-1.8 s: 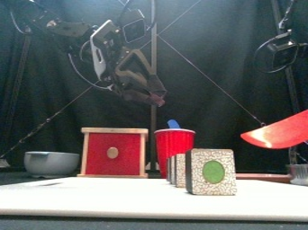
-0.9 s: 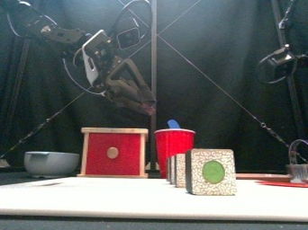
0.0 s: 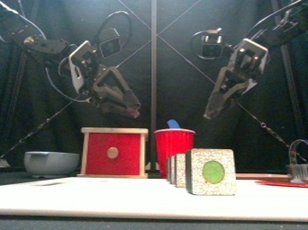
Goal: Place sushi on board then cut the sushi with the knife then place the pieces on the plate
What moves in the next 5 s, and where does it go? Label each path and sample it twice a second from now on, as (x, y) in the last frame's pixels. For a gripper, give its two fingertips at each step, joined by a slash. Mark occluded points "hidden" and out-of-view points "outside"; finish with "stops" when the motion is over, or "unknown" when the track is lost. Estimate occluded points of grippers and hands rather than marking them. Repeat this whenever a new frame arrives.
sushi piece with red centre: (179, 170) (179, 170) (179, 170) (182, 164) (198, 141) hidden hidden hidden hidden hidden hidden
robot's left gripper: (130, 107)/(130, 95) (124, 114)/(124, 103) (123, 115)/(123, 104) (123, 115)/(123, 104) (123, 116)/(123, 104) (123, 116)/(124, 105) (122, 117)/(123, 106) (122, 118)/(123, 106) (121, 118)/(124, 106) (120, 121)/(123, 109) (119, 126)/(122, 115)
robot's right gripper: (209, 97)/(206, 109) (182, 121)/(183, 131) (177, 144)/(179, 150) (175, 157)/(177, 159) (200, 127)/(202, 132) (209, 146)/(214, 148) (211, 164)/(220, 165) (204, 130)/(211, 136) (192, 115)/(193, 126) (189, 127)/(188, 137) (184, 151)/(183, 157)

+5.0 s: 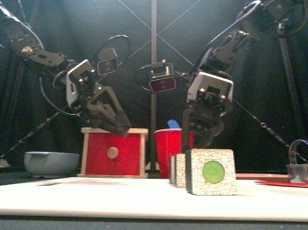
sushi piece with green centre: (184, 170) (201, 166) (218, 161) (235, 157) (241, 167) stops
sushi piece with red centre: (192, 170) (192, 170) (192, 170) (192, 170) (192, 170) (192, 170) (192, 170) (192, 170) (192, 170) (192, 170) (202, 154)
robot's left gripper: (119, 126)/(122, 115) (119, 126)/(122, 115) (119, 126)/(122, 115) (120, 126)/(122, 115) (119, 126)/(122, 115) (120, 126)/(122, 115) (119, 126)/(122, 116) (119, 129)/(121, 118) (118, 131)/(121, 121) stops
robot's right gripper: (184, 150)/(184, 157) (198, 150)/(197, 154) (219, 130)/(222, 135) (230, 150)/(236, 152) (235, 163)/(243, 165) (221, 131)/(225, 136) (210, 111)/(206, 122) (199, 113)/(192, 127) (189, 125)/(185, 138) (190, 132)/(185, 142) (190, 152)/(187, 156)

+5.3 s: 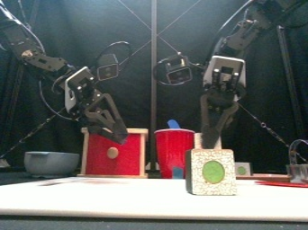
sushi piece with red centre: (208, 145) (238, 143) (252, 155) (260, 170) stops
sushi piece with green centre: (211, 172) (211, 172) (211, 172) (211, 172) (211, 172) (211, 172) (211, 172) (216, 165) (232, 151) (254, 145) (271, 156)
robot's right gripper: (203, 133)/(203, 140) (233, 130)/(239, 135) (246, 152)/(254, 155) (244, 153)/(256, 156) (228, 100)/(225, 114) (217, 82)/(210, 111) (207, 97)/(197, 127) (211, 141)/(200, 155) (219, 128)/(216, 137) (246, 135)/(249, 139) (260, 148)/(266, 151)

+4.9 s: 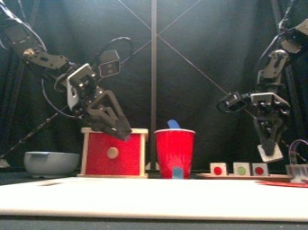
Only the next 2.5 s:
sushi piece with green centre: (270, 152) (275, 170) stops
robot's left gripper: (121, 128)/(123, 118) (120, 132)/(122, 123) (120, 132)/(122, 123) (122, 131)/(124, 122) (121, 132)/(124, 123) (120, 135)/(124, 126)
robot's right gripper: (261, 145)/(267, 148) (260, 157)/(270, 160) (243, 127)/(251, 134) (226, 104)/(227, 112) (229, 108)/(230, 115) (256, 122)/(252, 130)

